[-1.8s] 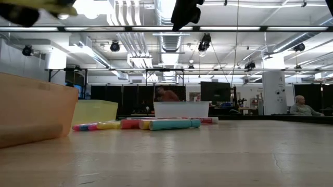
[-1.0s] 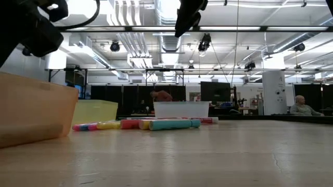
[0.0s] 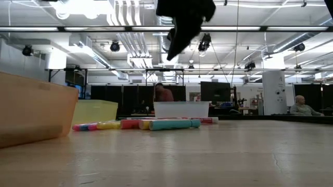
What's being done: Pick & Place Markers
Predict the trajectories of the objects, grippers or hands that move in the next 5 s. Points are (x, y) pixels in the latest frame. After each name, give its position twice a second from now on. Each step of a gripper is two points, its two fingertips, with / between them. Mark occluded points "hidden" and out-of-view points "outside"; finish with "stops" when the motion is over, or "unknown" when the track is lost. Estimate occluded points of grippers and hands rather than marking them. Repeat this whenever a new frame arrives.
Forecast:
teal marker: (174, 124) (174, 124) (174, 124) (174, 124) (169, 124) (169, 124) (171, 125) (168, 116) hidden hidden hidden
robot's right gripper: (171, 57)/(169, 61) (189, 99)/(185, 100) (195, 111)/(191, 111) (196, 116)/(191, 115) (195, 121)/(189, 119) (177, 111)/(172, 109) (183, 133)/(178, 131) (176, 118)/(175, 118) (150, 58)/(151, 60) outside outside

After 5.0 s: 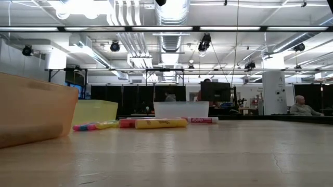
robot's left gripper: outside outside outside outside outside outside outside outside outside (32, 79)/(52, 70) (57, 80)/(77, 69)
robot's right gripper: outside outside outside outside outside outside outside/(148, 9) (160, 18)/(155, 23) (161, 20)/(156, 24) (172, 32)/(167, 36) (176, 39)/(172, 42)

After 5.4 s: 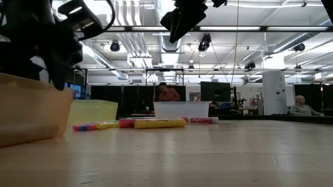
green Expo marker: hidden hidden hidden hidden hidden hidden hidden hidden (31, 41) (65, 24) (98, 7)
robot's left gripper: (39, 103)/(60, 93) (49, 73)/(70, 60) (15, 93)/(37, 83) (21, 110)/(42, 103) (24, 122)/(45, 115) (17, 140)/(38, 135) (31, 136)/(37, 134) (46, 105)/(52, 102) (62, 57)/(68, 53) (102, 21)/(105, 17) (105, 8)/(108, 5)
robot's right gripper: (176, 39)/(172, 42) (177, 39)/(174, 42) (176, 39)/(173, 41) (176, 39)/(172, 41) (175, 40)/(172, 42) (174, 39)/(171, 41) (173, 39)/(170, 41) (172, 39)/(170, 41) (171, 38)/(169, 39) (158, 3)/(157, 6) outside

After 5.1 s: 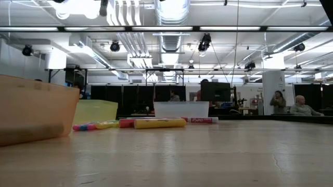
green Expo marker: (105, 3) hidden hidden hidden (131, 5) (164, 51) (182, 91) hidden hidden hidden hidden
robot's left gripper: (107, 1)/outside outside outside outside outside outside outside outside outside stops
robot's right gripper: outside outside outside outside outside (167, 58)/(168, 59) (186, 98)/(187, 98) (185, 96)/(186, 97) (183, 83)/(185, 88) (170, 73)/(173, 79) (172, 69)/(175, 77)

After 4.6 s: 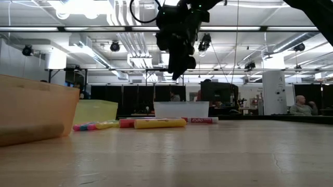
red Expo marker: (199, 120) (199, 120) (199, 120) (199, 120) (199, 120) (199, 120) (199, 120) (200, 120) (206, 116) (192, 83) (181, 86)
robot's right gripper: (169, 72)/(173, 79) (176, 71)/(179, 79) (199, 103)/(202, 101) (208, 110)/(209, 109) (214, 109)/(215, 110) (213, 118)/(215, 117) (206, 123)/(207, 122) (209, 125)/(210, 125) (217, 118)/(217, 118) (203, 78)/(204, 79) (187, 89)/(188, 89)

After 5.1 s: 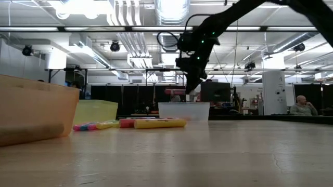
robot's right gripper: (186, 94)/(187, 94) (184, 106)/(186, 106) (179, 89)/(182, 90) (167, 72)/(171, 75) (167, 67)/(168, 72) (152, 66)/(155, 72) (152, 67)/(156, 73) (151, 74)/(155, 81) (148, 79)/(153, 86) (151, 83)/(156, 89) (151, 83)/(156, 89)

